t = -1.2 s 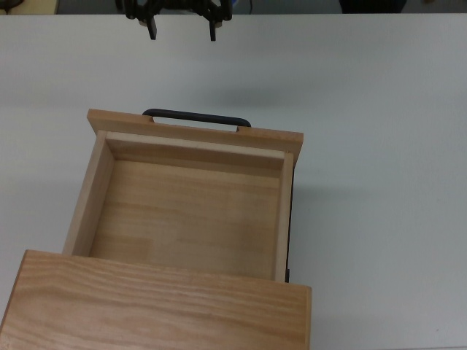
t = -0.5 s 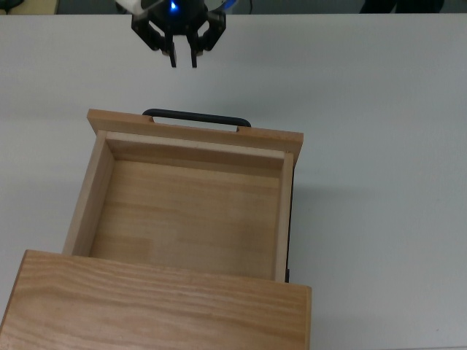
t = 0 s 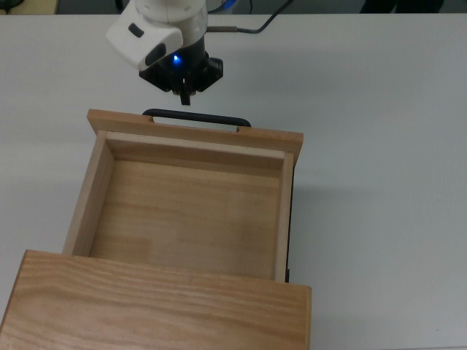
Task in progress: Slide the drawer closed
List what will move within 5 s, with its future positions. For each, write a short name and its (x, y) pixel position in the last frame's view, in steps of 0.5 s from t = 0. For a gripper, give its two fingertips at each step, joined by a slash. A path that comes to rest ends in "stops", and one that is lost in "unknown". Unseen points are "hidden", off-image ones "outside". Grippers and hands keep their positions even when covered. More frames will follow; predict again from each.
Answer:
wooden drawer with black handle: (188, 201) (188, 203) (181, 242) (172, 296) (166, 333) (164, 342) stops
gripper: (187, 101)/(187, 101) (186, 131)/(187, 131) (181, 172)/(181, 172) (170, 207)/(170, 207) (159, 242)/(159, 242) (154, 243)/(154, 243) (155, 197)/(156, 197) (171, 87)/(171, 87) (177, 41)/(179, 41) (162, 39)/(194, 41) (147, 36)/(202, 37)

